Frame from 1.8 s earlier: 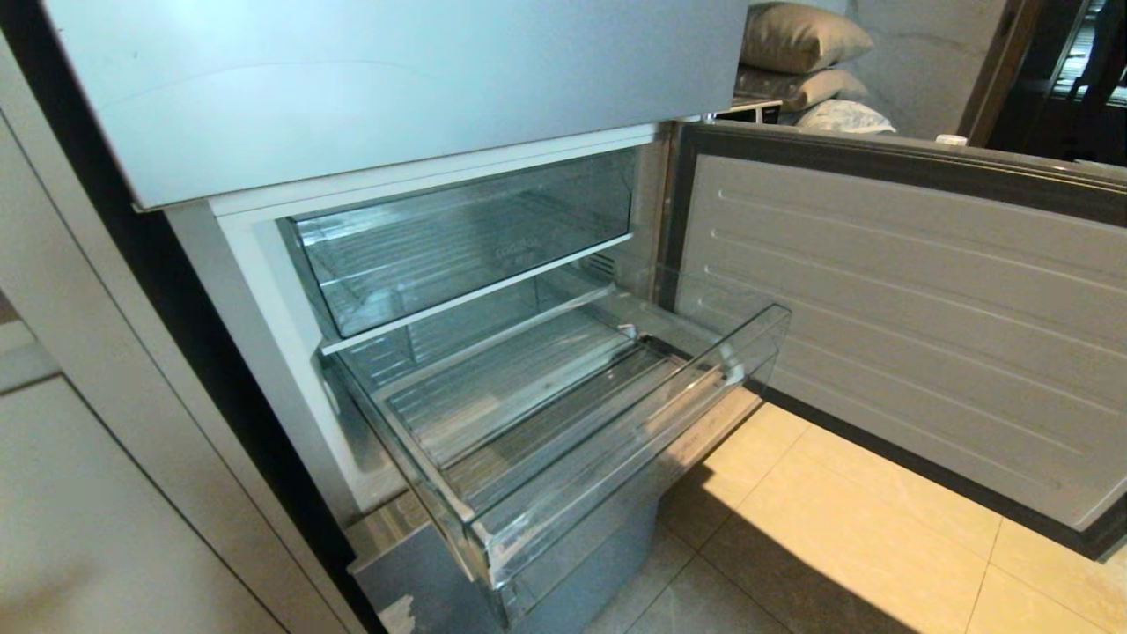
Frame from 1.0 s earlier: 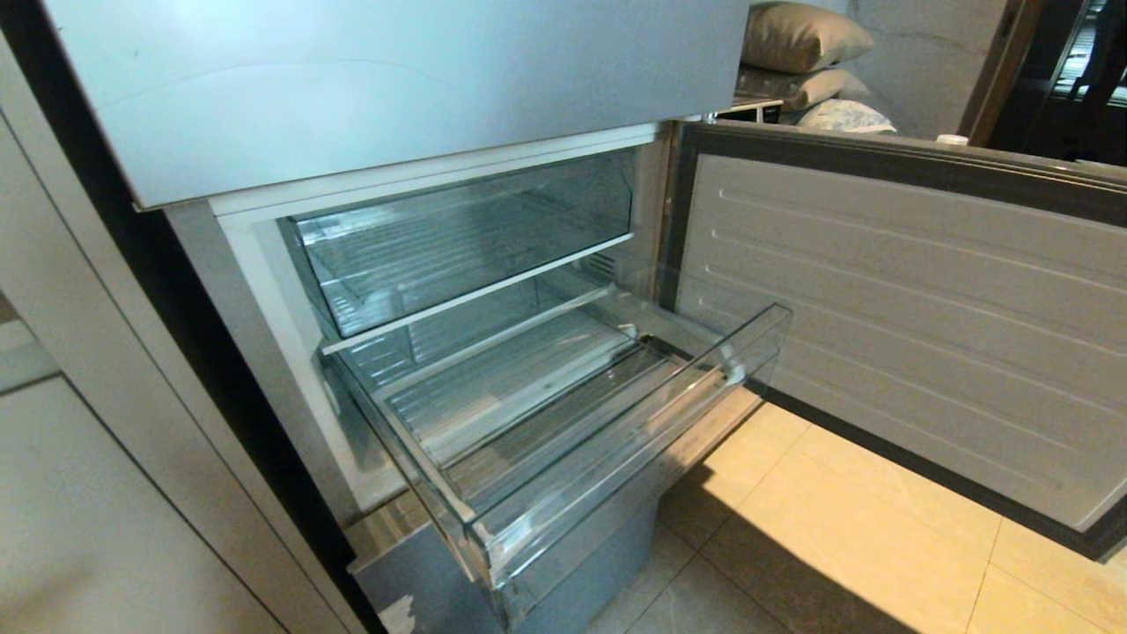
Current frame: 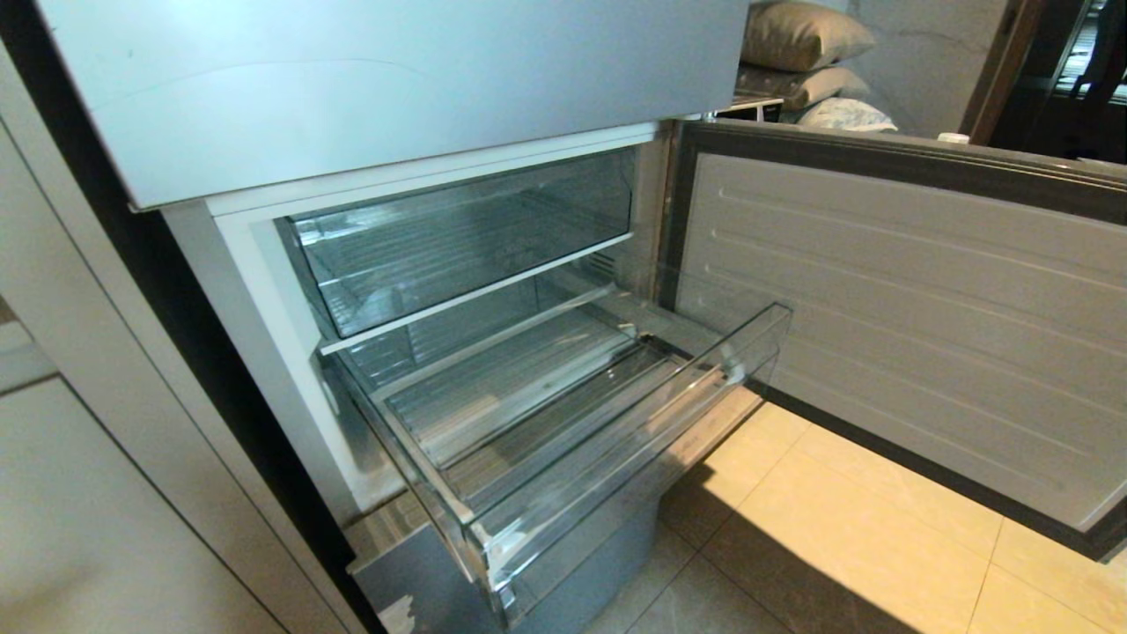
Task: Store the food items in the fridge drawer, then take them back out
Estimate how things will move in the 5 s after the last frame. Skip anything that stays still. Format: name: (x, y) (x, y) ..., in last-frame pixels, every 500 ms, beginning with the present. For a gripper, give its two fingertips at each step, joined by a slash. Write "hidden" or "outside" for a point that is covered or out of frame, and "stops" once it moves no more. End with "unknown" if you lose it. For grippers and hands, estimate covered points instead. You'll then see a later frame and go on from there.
robot's right gripper: outside outside outside outside outside outside outside outside outside outside (1010, 21)/(1079, 51)

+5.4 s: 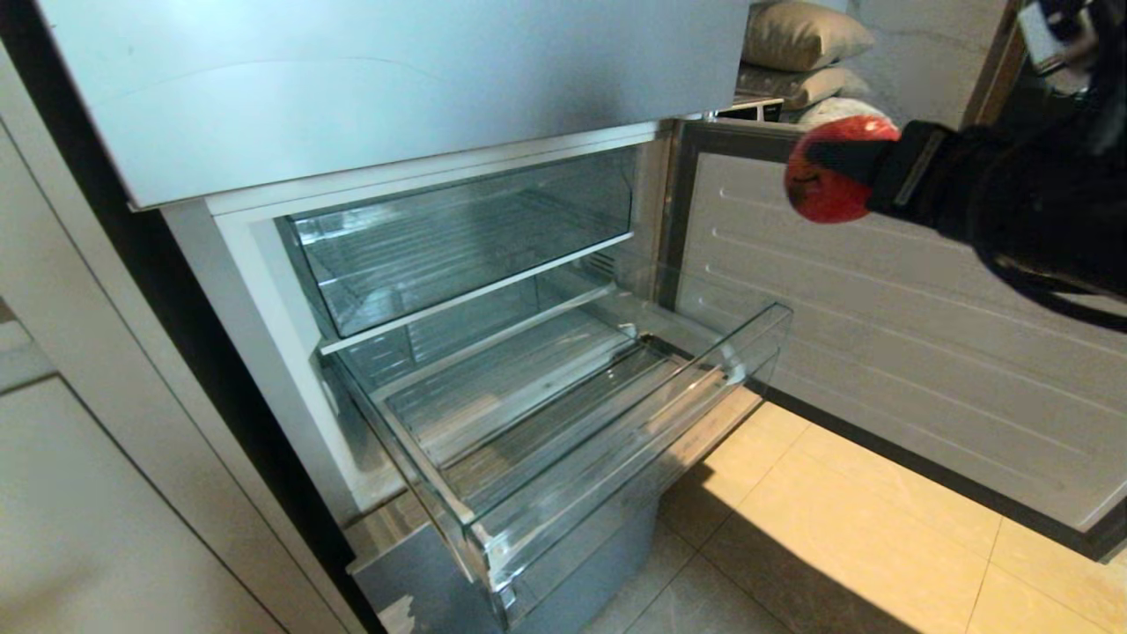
red apple: (843, 169) (680, 253) (617, 304) (596, 322) (608, 366) (631, 395) (652, 395) (647, 401) stops
robot's right gripper: (806, 146)/(861, 166) (644, 238)/(696, 244) (576, 300)/(625, 299) (562, 317)/(611, 315) (553, 313)/(617, 310) (578, 270)/(627, 270) (889, 173)/(891, 174) outside outside stops

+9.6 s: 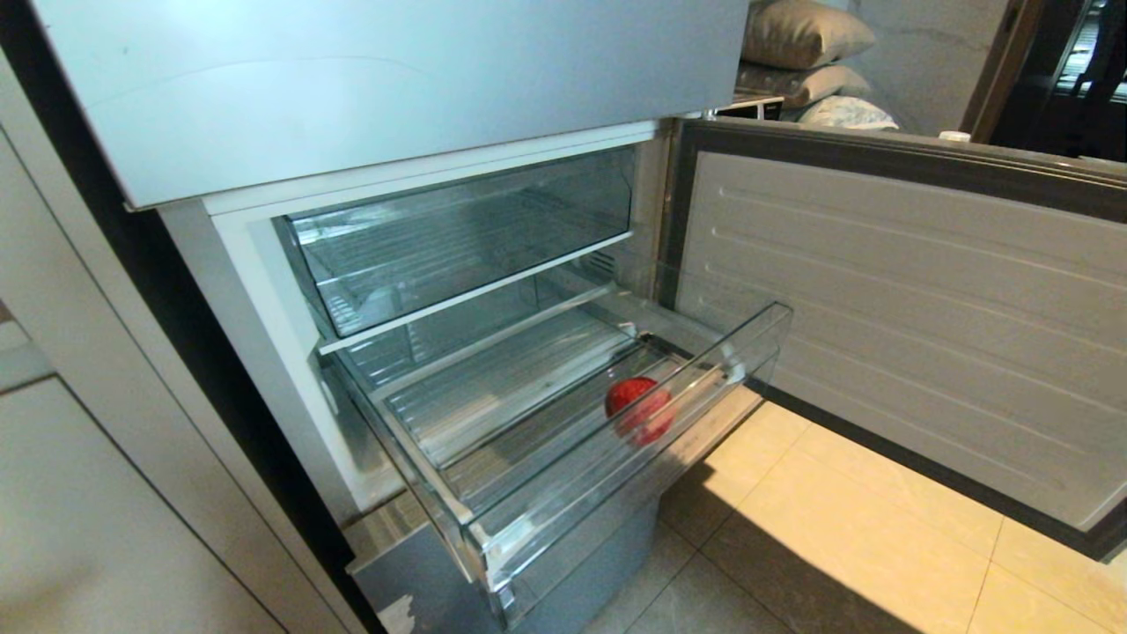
orange tangerine: hidden hidden hidden (986, 76) (799, 184) (656, 265) (580, 318) (541, 355) (516, 382) (496, 381) (495, 380)
robot's right gripper: outside outside outside (917, 67)/(979, 96) (739, 180)/(790, 201) (620, 251)/(669, 259) (531, 323)/(581, 316) (501, 355)/(555, 342) (496, 351)/(563, 336) (506, 324)/(564, 313) (590, 352)/(592, 351)

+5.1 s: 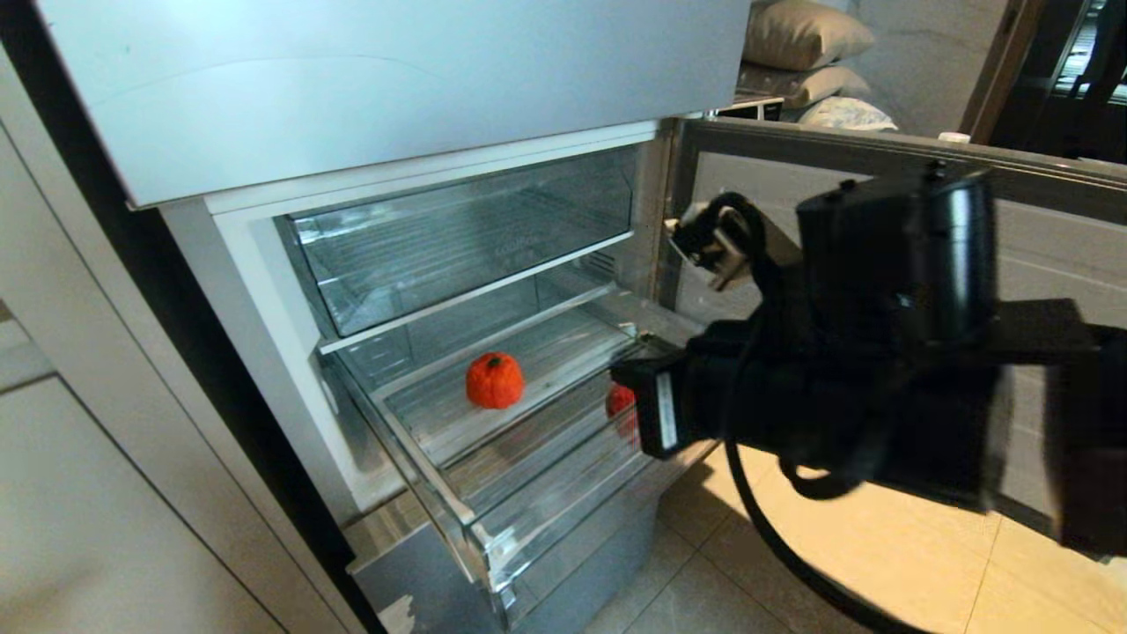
red apple: (637, 409) (637, 409) (624, 400) (559, 354) (515, 324) (511, 321) (511, 321) (511, 321) (511, 321) (512, 331) (514, 346)
orange tangerine: (495, 380) (495, 380) (484, 374) (440, 335) (413, 312) (410, 310) (410, 310) (410, 310) (410, 310) (413, 319) (418, 333)
clear plastic fridge drawer: (560, 416) (560, 416) (546, 407) (501, 365) (473, 338) (470, 335) (470, 335) (470, 335) (470, 335) (473, 345) (477, 359)
robot's right gripper: (606, 368)/(608, 368) (665, 481)/(667, 480) (607, 449)/(609, 449) (551, 369)/(553, 368) (559, 369)/(561, 368) (740, 338)/(742, 338) outside outside outside stops

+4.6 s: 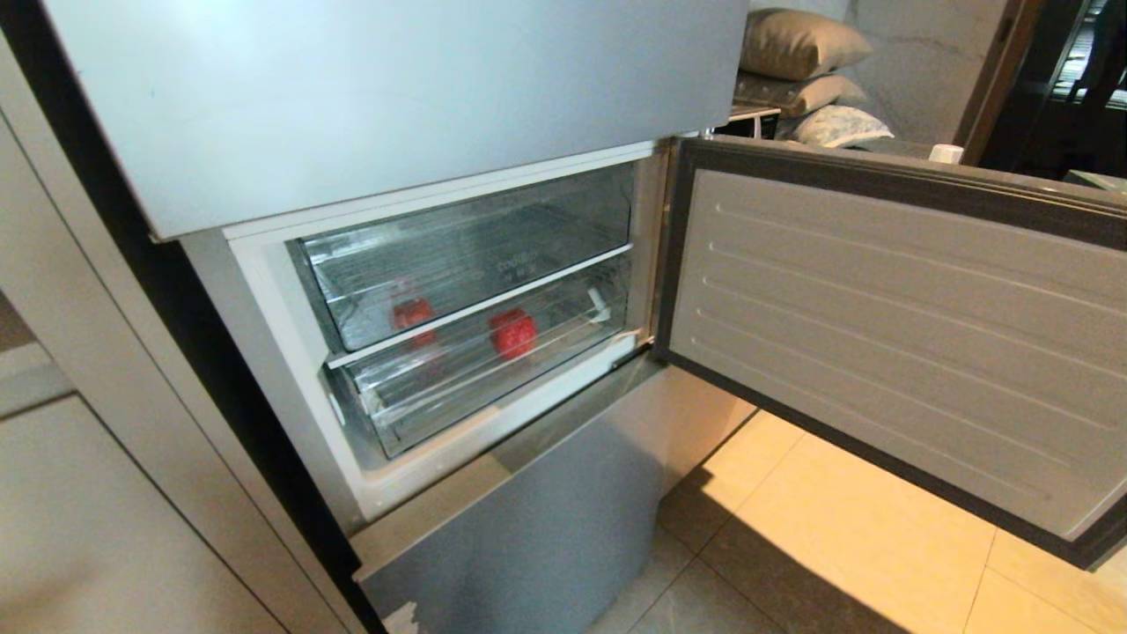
red apple: (512, 333) (514, 349) (516, 366) stops
orange tangerine: (414, 321) (419, 336) (424, 352) stops
clear plastic fridge drawer: (474, 347) (477, 362) (481, 377) stops

